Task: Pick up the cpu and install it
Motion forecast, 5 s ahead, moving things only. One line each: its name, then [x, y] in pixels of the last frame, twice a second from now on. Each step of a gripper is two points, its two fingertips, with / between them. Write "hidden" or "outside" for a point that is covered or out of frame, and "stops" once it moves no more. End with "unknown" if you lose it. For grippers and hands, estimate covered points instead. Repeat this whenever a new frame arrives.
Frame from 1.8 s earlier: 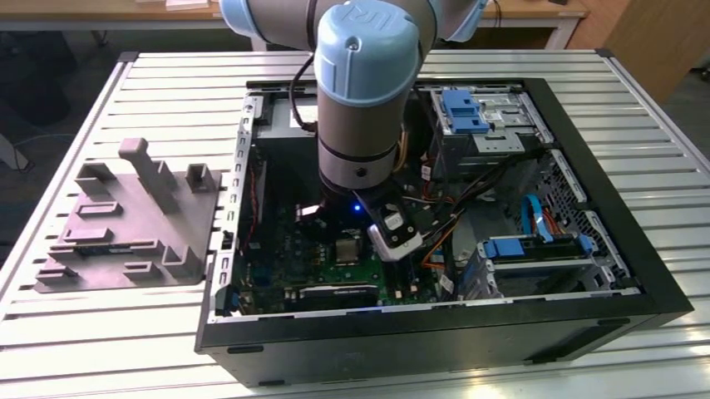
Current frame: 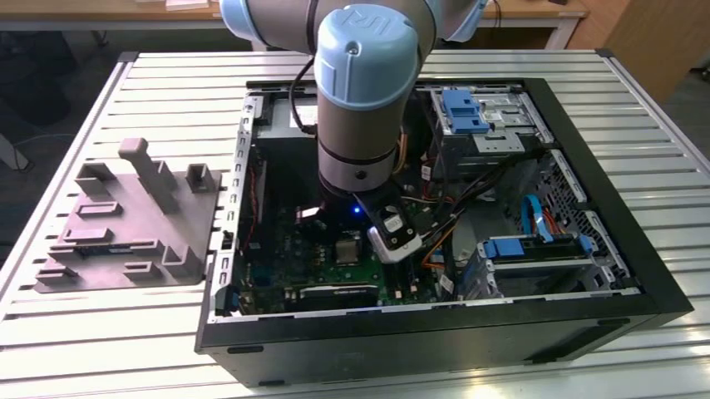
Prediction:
gripper: [364, 256]/[339, 258] [364, 256]/[338, 258] [368, 255]/[334, 257] [368, 253]/[334, 255] [369, 247]/[334, 249] [363, 247]/[339, 248] [355, 247]/[347, 248] stops

